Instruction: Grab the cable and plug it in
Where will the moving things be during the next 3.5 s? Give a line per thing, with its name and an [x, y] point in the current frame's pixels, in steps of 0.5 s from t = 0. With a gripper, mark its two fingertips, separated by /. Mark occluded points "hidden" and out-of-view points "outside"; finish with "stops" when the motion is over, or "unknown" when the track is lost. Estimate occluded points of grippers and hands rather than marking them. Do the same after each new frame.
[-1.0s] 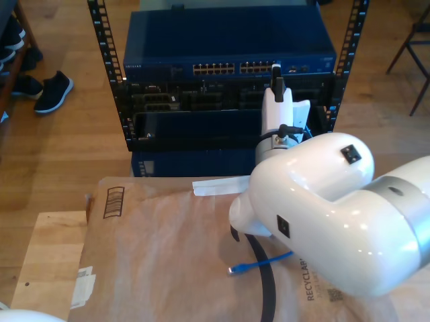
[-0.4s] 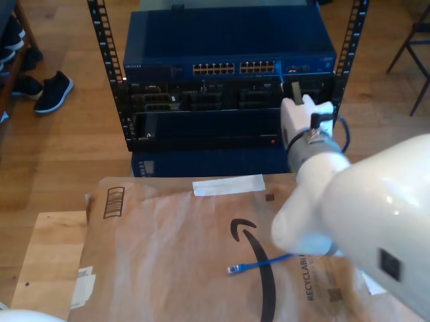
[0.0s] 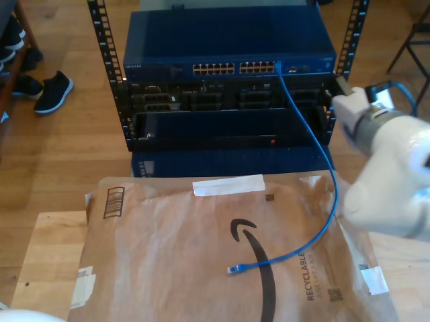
robot's right gripper: [336, 97]/[350, 127] [408, 122]/outside outside outside outside stops

